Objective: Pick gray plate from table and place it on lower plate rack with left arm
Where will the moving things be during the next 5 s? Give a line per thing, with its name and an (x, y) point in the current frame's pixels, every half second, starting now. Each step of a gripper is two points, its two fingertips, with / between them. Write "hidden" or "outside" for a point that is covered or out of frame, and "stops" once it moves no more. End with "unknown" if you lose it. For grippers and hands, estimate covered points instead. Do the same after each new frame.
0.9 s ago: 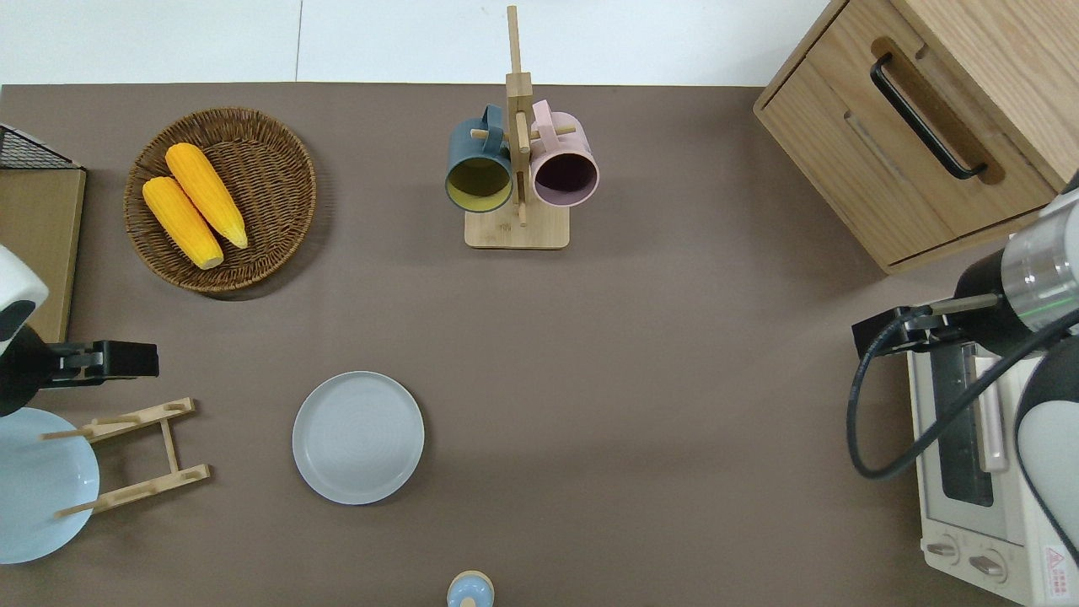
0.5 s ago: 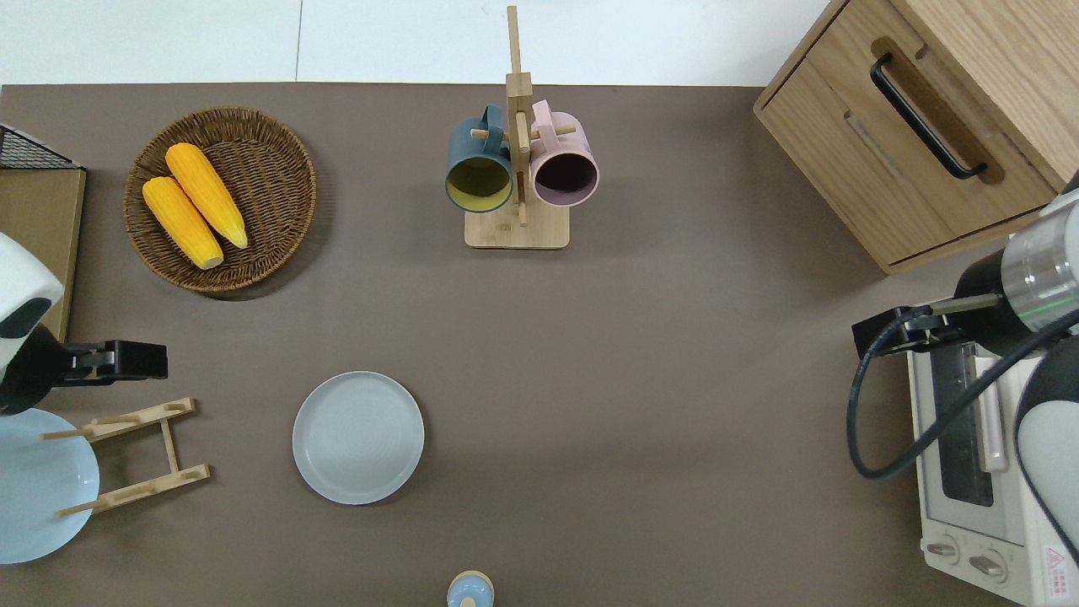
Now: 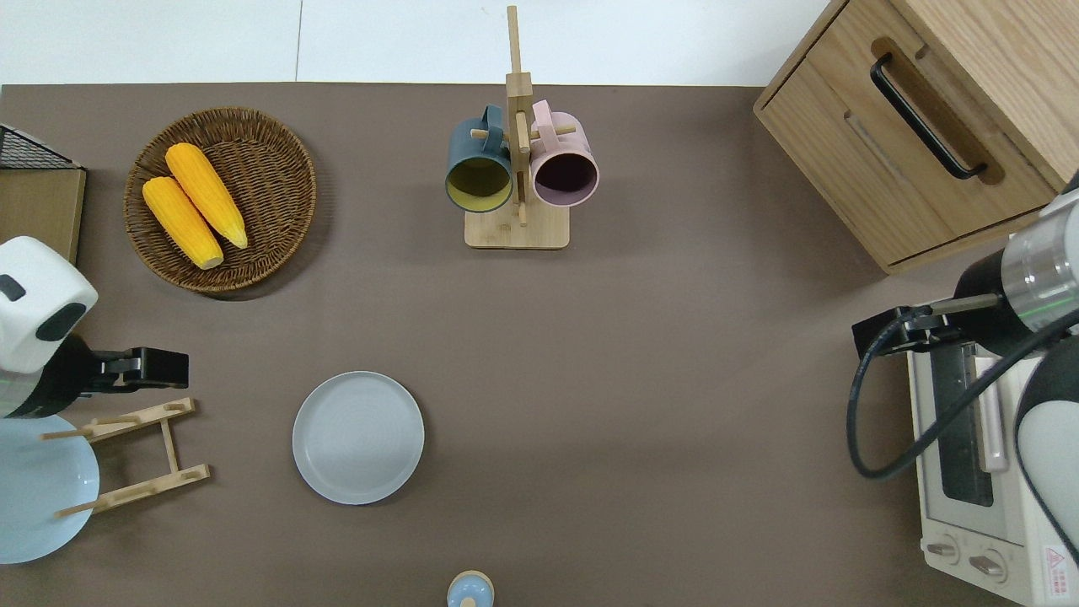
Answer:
gray plate: (357, 437) (357, 437) (357, 437) (357, 437) (357, 437) (357, 437) (358, 433) (359, 428) (355, 417) (320, 393) (245, 388)
left gripper: (187, 366)/(187, 374) (231, 380)/(231, 390) (267, 393)/(266, 404) (302, 405)/(301, 418) (331, 417)/(330, 430) (323, 419)/(323, 434) (321, 418)/(320, 431) (320, 415)/(318, 425) (314, 406)/(312, 414) (269, 381)/(267, 390) (190, 370)/(187, 380)

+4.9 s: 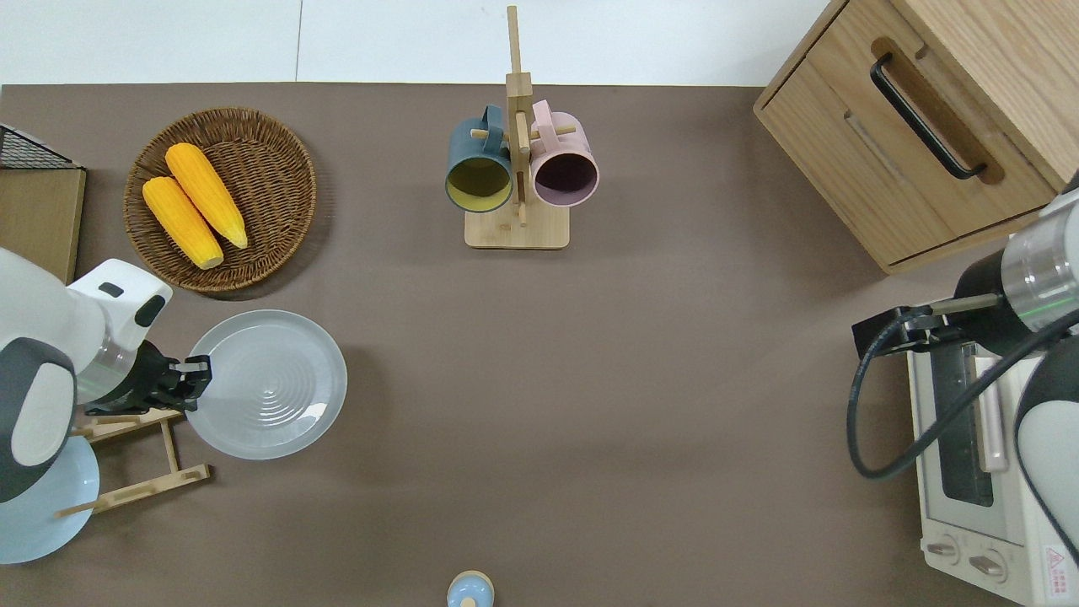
gray plate: (266, 384) (188, 398) (109, 413) (86, 436) (101, 466) (116, 464) (125, 454) stops
left gripper: (209, 369)/(206, 379) (136, 371)/(134, 381) (63, 373)/(62, 382) (38, 405)/(36, 413) (45, 455)/(39, 462) (62, 460)/(54, 467) (74, 446)/(64, 455) (76, 430)/(55, 438) (96, 410)/(69, 412) (129, 353)/(112, 370) (149, 311)/(141, 336)

